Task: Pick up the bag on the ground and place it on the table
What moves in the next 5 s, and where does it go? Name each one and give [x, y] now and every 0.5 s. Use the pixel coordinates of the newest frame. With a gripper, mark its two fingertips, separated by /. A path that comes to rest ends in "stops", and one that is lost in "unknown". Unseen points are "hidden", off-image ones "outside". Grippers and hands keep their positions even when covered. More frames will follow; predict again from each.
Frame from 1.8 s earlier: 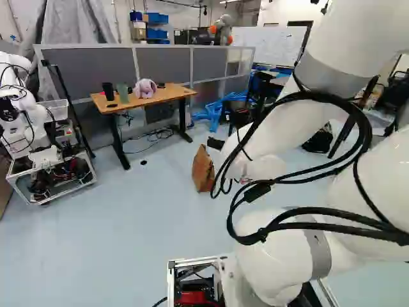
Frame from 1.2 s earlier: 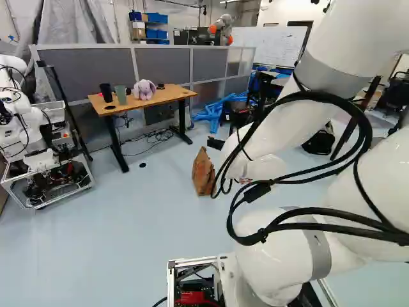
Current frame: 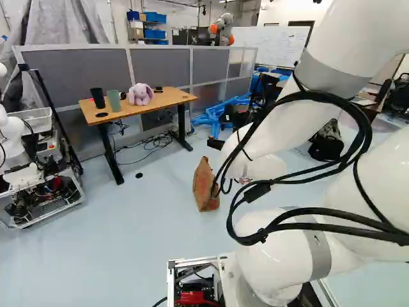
brown paper bag: [206, 186] [207, 193] [209, 198] [209, 202] stops
robot's right gripper: [211, 141]/[239, 141] [211, 141]/[239, 141] [211, 141]/[239, 141] [211, 140]/[238, 140] [211, 137]/[237, 137] [211, 137]/[236, 138] [209, 144]/[233, 146] [207, 154]/[230, 156] [206, 158]/[228, 160] [205, 160]/[226, 162] [205, 162]/[225, 164]

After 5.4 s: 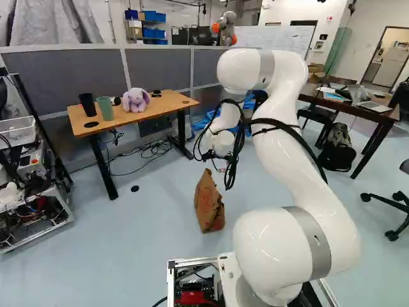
robot's right gripper: [205, 164]/[225, 166] [205, 168]/[225, 170] [205, 173]/[224, 173] [205, 179]/[223, 175] [204, 183]/[222, 178] [204, 186]/[221, 182] [204, 190]/[221, 185] [203, 193]/[220, 189] [203, 197]/[220, 192] [203, 200]/[219, 195] [206, 199]/[215, 197]

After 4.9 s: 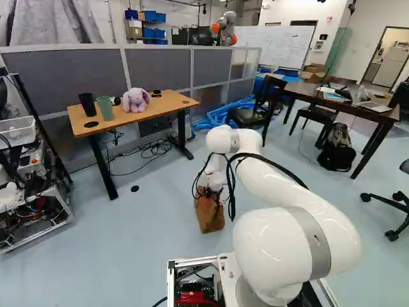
brown paper bag: [210, 205] [211, 205] [214, 203] [215, 200] [215, 197] [216, 194] [217, 190] [217, 187] [217, 184] [217, 180] [218, 179]
robot's right gripper: [205, 200]/[216, 196] [211, 198]/[211, 198] [211, 195]/[211, 195] [211, 192]/[212, 191] [212, 188]/[212, 188] [212, 185]/[213, 185] [213, 181]/[213, 181] [213, 177]/[214, 177] [214, 174]/[214, 173] [214, 170]/[215, 170] [215, 169]/[216, 169]

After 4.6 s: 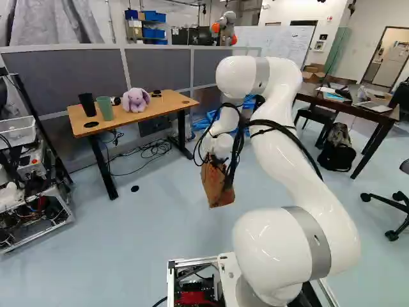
brown paper bag: [217, 180] [218, 179] [219, 177] [219, 172] [219, 168] [218, 165] [218, 162] [218, 159] [217, 155] [217, 150] [216, 143]
robot's right gripper: [214, 170]/[215, 170] [215, 169]/[216, 169] [216, 167]/[216, 167] [216, 163]/[217, 163] [216, 158]/[217, 158] [216, 155]/[217, 155] [216, 152]/[217, 152] [215, 150]/[216, 150] [215, 148]/[216, 148] [215, 141]/[216, 141] [215, 134]/[216, 134]

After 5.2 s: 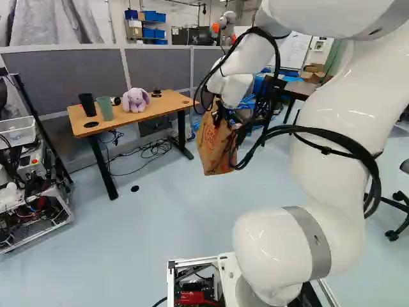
brown paper bag: [216, 139] [215, 136] [214, 133] [213, 131] [214, 128] [215, 123] [215, 120] stops
robot's right gripper: [215, 132]/[216, 132] [214, 129]/[214, 129] [212, 126]/[213, 126] [211, 123]/[212, 123] [210, 120]/[211, 120] [210, 114]/[211, 114] [210, 109]/[211, 109] stops

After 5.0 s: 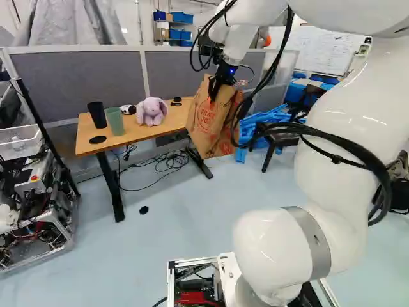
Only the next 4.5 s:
brown paper bag: [214, 118] [216, 118] [215, 118] [215, 118] [215, 118] [215, 118] [215, 118] [214, 121] [214, 124] [213, 128]
robot's right gripper: [210, 109]/[211, 109] [210, 109]/[211, 109] [210, 109]/[211, 109] [210, 109]/[211, 109] [210, 109]/[211, 109] [210, 109]/[211, 109] [210, 109]/[211, 109] [210, 109]/[211, 109] [205, 108]/[217, 109] [200, 103]/[224, 104]

